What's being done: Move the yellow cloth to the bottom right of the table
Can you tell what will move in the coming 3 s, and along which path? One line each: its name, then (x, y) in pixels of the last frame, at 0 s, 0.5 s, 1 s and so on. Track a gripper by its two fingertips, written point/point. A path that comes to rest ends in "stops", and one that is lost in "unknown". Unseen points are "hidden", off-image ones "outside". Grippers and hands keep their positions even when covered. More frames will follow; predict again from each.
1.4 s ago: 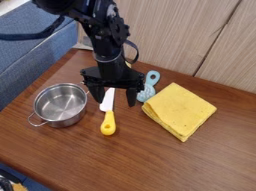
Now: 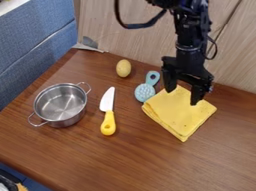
yellow cloth: (179, 111) (179, 111) (177, 119) (171, 136) (157, 163) stops
black robot gripper: (169, 92)/(193, 105) (168, 98)/(190, 112) (165, 107)/(187, 122) (159, 122)/(181, 139) (144, 146)/(167, 167) (147, 144)/(171, 166) (150, 139)/(175, 161)

